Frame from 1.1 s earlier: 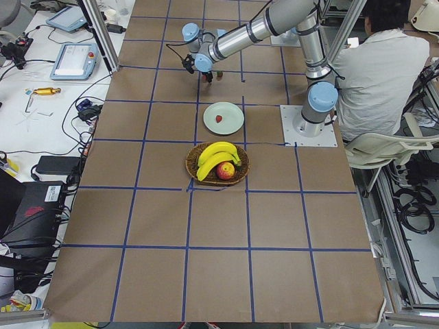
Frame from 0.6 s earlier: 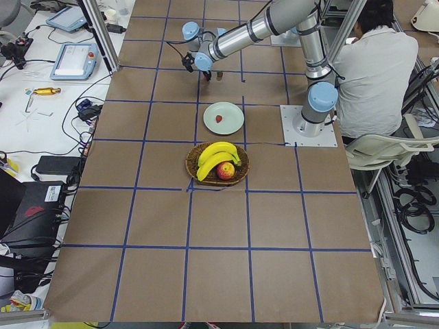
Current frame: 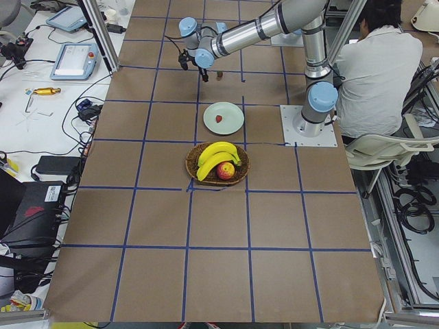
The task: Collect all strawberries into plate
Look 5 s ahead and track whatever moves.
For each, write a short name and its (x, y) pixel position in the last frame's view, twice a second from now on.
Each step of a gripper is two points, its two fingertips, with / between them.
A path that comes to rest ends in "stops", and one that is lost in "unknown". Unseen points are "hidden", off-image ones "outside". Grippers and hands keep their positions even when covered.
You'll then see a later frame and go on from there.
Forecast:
robot's left gripper: (207, 82)/(205, 78) (211, 96)/(211, 92) (217, 109)/(219, 105) (220, 113)/(222, 106) (211, 104)/(214, 93) (213, 88)/(214, 77) (219, 76)/(216, 65) (222, 74)/(218, 64) (223, 78)/(219, 69) stops

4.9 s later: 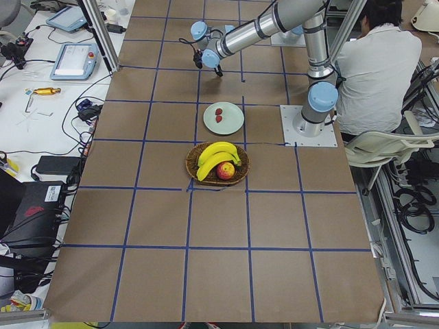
red strawberry with green top: (220, 74) hidden hidden hidden (225, 114) (227, 125) (219, 124) (213, 124) stops
robot's left gripper: (222, 77)/(220, 73) (217, 79)/(216, 75) (218, 94)/(219, 90) (223, 109)/(225, 105) (224, 113)/(228, 105) (214, 105)/(220, 94) (203, 86)/(206, 76) (208, 66)/(211, 55) (216, 58)/(219, 45) (219, 59)/(222, 48) (216, 57)/(218, 45)

